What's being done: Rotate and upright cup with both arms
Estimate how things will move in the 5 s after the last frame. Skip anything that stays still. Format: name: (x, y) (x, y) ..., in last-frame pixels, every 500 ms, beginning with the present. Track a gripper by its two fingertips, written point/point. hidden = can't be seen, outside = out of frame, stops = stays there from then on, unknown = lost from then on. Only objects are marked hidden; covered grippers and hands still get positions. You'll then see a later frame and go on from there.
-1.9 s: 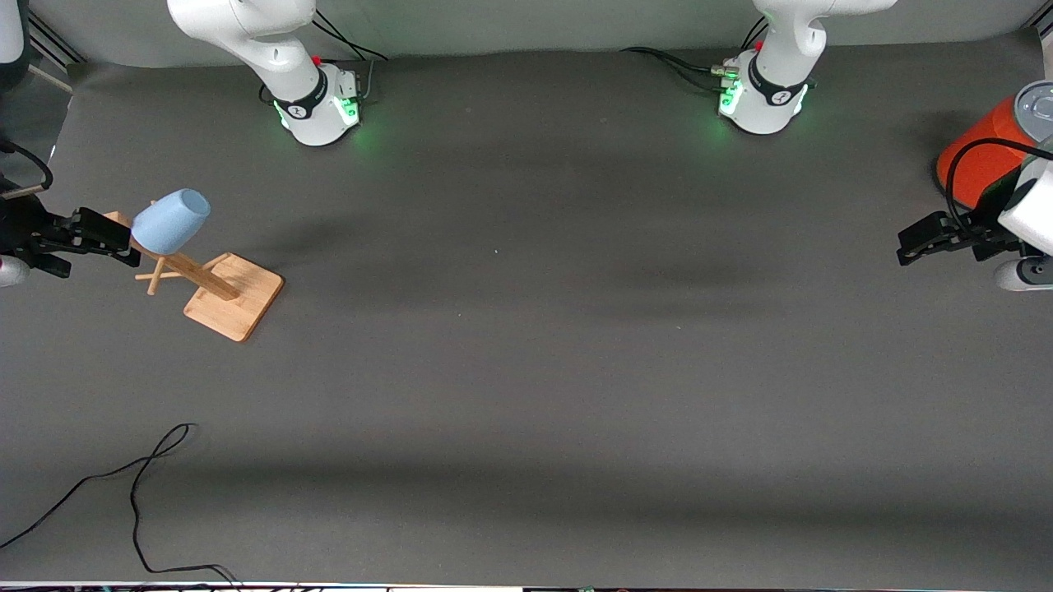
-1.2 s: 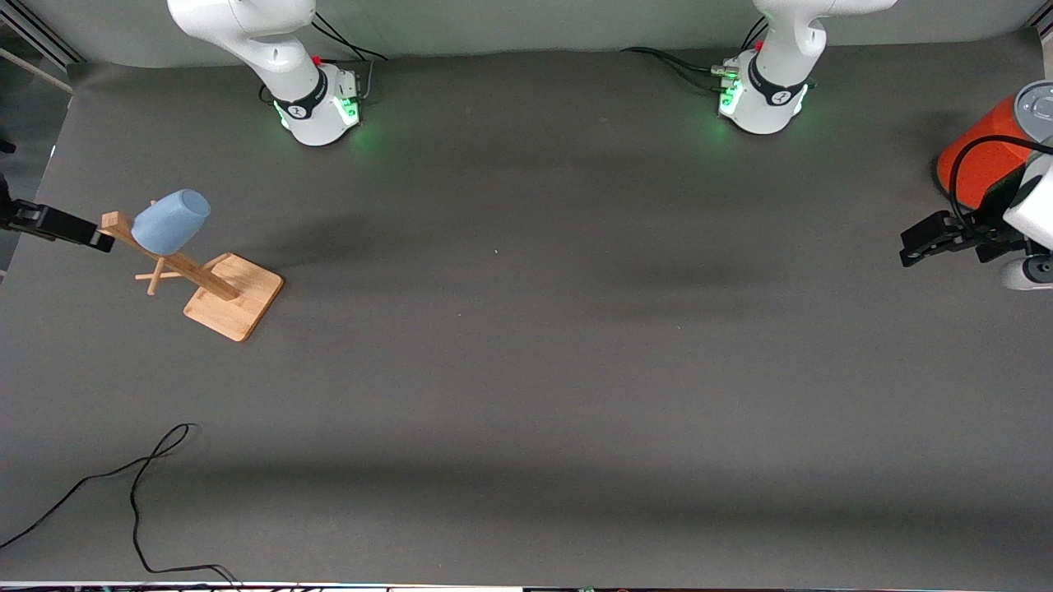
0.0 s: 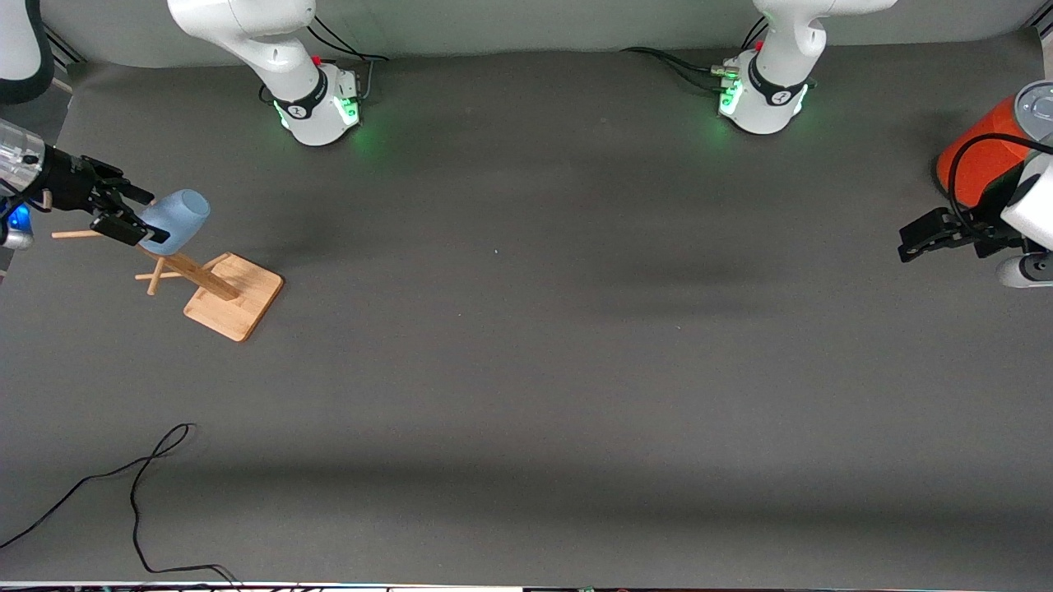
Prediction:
light blue cup: (171, 220) (174, 220) (180, 215) (187, 210) (247, 202) (392, 211) (489, 236) (525, 252) (537, 257) (543, 262) (544, 268)
robot's left gripper: (905, 256)/(976, 252) (900, 241)/(973, 238) (899, 233)/(971, 230) (890, 232)/(961, 228) (888, 231)/(959, 227) (888, 231)/(959, 227) (888, 231)/(959, 227) (886, 231)/(956, 227) (888, 232)/(958, 227) (880, 231)/(950, 226) (872, 226)/(942, 223)
robot's right gripper: (152, 201)/(167, 237) (167, 207)/(179, 240) (170, 207)/(180, 238) (176, 195)/(183, 230) (237, 185)/(245, 221) (384, 193)/(392, 231) (481, 219)/(488, 254) (519, 235)/(524, 269) (532, 239)/(536, 271) (535, 240)/(542, 277) (538, 203)/(554, 240)

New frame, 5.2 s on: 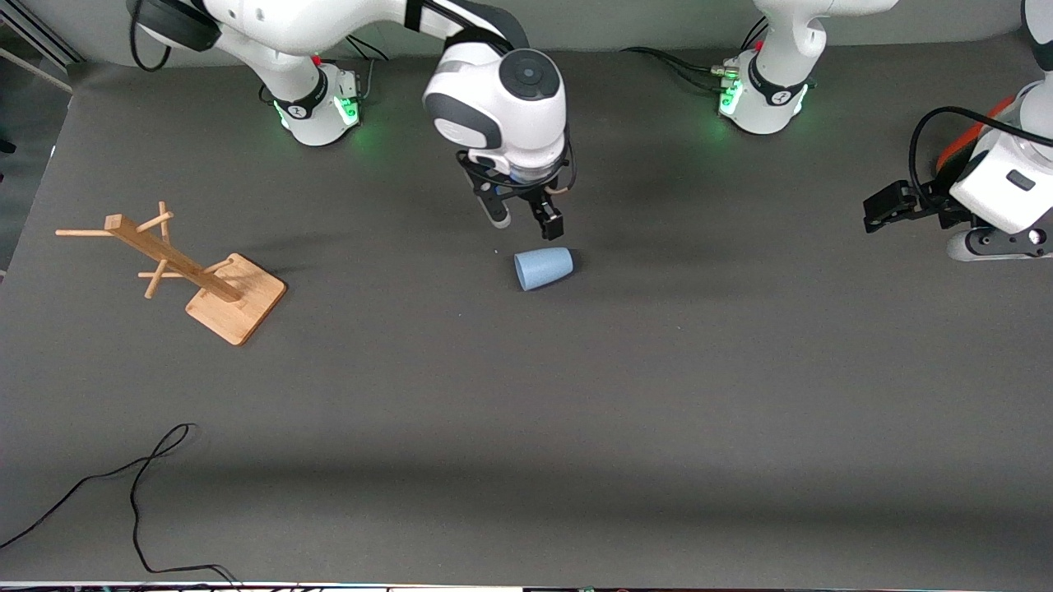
robot's left gripper: (870, 226)/(939, 223) (794, 225)/(861, 214) (672, 240)/(735, 223) (546, 251)/(600, 230) (511, 258)/(553, 237) (516, 287)/(555, 265) (525, 284)/(560, 262) (543, 277)/(576, 254) (544, 269)/(575, 245) (549, 267)/(573, 248) (559, 253)/(562, 251)
robot's right gripper: (524, 196)/(547, 234) (434, 235)/(472, 270) (277, 288)/(323, 312) (148, 282)/(201, 292) (140, 279)/(194, 288) (128, 282)/(181, 290) (127, 287)/(179, 296) (122, 288)/(175, 295) (128, 289)/(183, 293) (134, 285)/(189, 288) (134, 285)/(189, 287)

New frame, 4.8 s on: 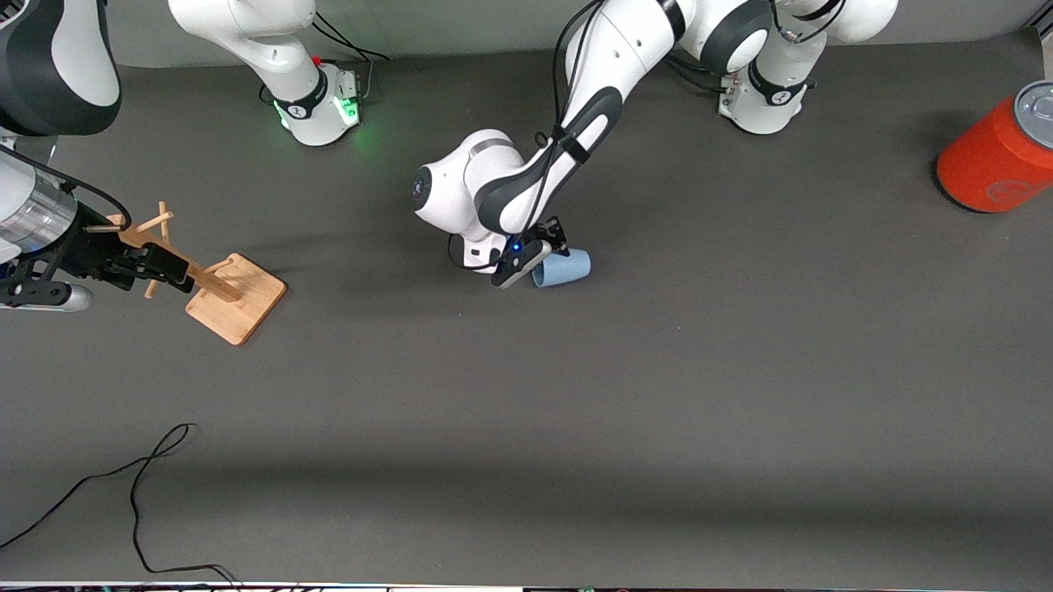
robot's left gripper: (555, 261)/(566, 252) (556, 253)/(559, 250) (559, 266)/(564, 264) (587, 250)/(591, 249) (575, 269)/(579, 269) (563, 276)/(579, 275) (548, 263)/(594, 259) (652, 220)/(708, 214) (824, 198)/(884, 198) (874, 227)/(941, 226) (885, 247)/(954, 246)
robot's right gripper: (134, 285)/(189, 287) (133, 285)/(189, 287) (134, 285)/(189, 287) (134, 285)/(189, 288) (131, 285)/(186, 288) (130, 286)/(185, 289) (129, 288)/(185, 291) (129, 288)/(184, 291) (119, 293)/(175, 296) (109, 291)/(166, 293) (101, 285)/(161, 285)

